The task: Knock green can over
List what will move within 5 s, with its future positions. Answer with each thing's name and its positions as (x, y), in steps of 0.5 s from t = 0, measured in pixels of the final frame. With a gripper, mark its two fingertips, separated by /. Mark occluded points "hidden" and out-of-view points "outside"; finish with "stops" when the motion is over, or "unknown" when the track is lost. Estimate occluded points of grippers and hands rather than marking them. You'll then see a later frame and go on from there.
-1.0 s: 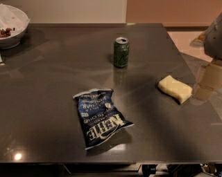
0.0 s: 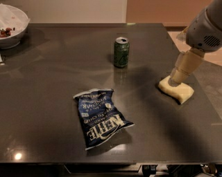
green soda can: (121, 53) (121, 53) (121, 53) (121, 53) (121, 53) (121, 53) (121, 52) (124, 52) (128, 49) (134, 53) (139, 58)
robot gripper: (173, 84)/(172, 73) (157, 77)/(157, 66) (142, 70)/(142, 60) (129, 64)/(131, 54) (123, 61)/(125, 50) (117, 58)/(120, 47) (116, 52)/(118, 46) (119, 51)/(121, 45) (122, 49)/(124, 44) (129, 53)/(130, 47) (133, 60)/(134, 52)

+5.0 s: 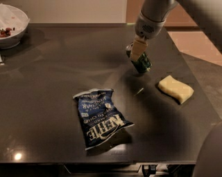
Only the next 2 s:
green soda can: (139, 58) (140, 64) (140, 67) (140, 69) (136, 72)
robot gripper: (133, 60)/(134, 52) (134, 66)/(135, 58) (135, 70)/(135, 62) (134, 74)/(134, 64) (132, 82)/(132, 68)

